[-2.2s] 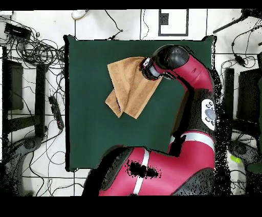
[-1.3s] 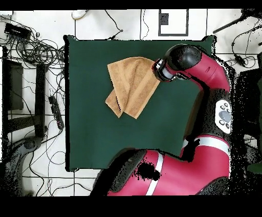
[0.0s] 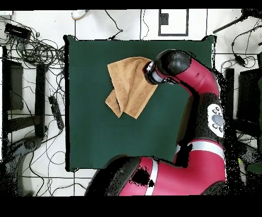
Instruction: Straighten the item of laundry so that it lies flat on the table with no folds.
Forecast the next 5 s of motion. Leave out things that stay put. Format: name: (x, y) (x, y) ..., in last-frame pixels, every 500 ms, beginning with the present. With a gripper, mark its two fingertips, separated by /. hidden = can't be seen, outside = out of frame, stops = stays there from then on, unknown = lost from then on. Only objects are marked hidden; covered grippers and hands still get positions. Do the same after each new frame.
gripper: (144, 74)/(151, 80) (139, 74)/(145, 80) (135, 74)/(140, 80) (127, 75)/(133, 81) (114, 77)/(121, 83) (113, 78)/(121, 83) (133, 79)/(141, 82) (142, 81)/(149, 84) (134, 86)/(141, 87) (122, 88)/(130, 89) (120, 85)/(127, 86)

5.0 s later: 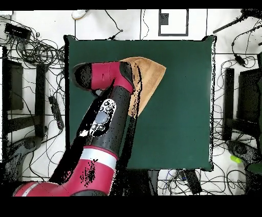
gripper: (120, 86)/(127, 87) (120, 82)/(128, 84) (121, 86)/(128, 87) (126, 94)/(133, 96) (123, 96)/(131, 99) (118, 101)/(125, 104) (112, 106)/(120, 109) (112, 106)/(119, 109) (113, 102)/(120, 105) (115, 105)/(122, 107) (117, 108)/(123, 110)

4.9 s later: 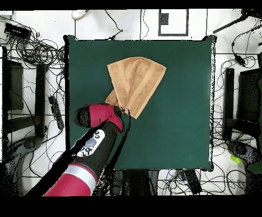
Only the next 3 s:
tan towel: (135, 84) (135, 84) (135, 84) (136, 83) (138, 79) (140, 77) (141, 74)
gripper: (116, 108)/(123, 110) (117, 108)/(123, 110) (117, 108)/(123, 110) (117, 107)/(124, 109) (121, 104)/(128, 105) (124, 102)/(130, 103) (126, 100)/(132, 102)

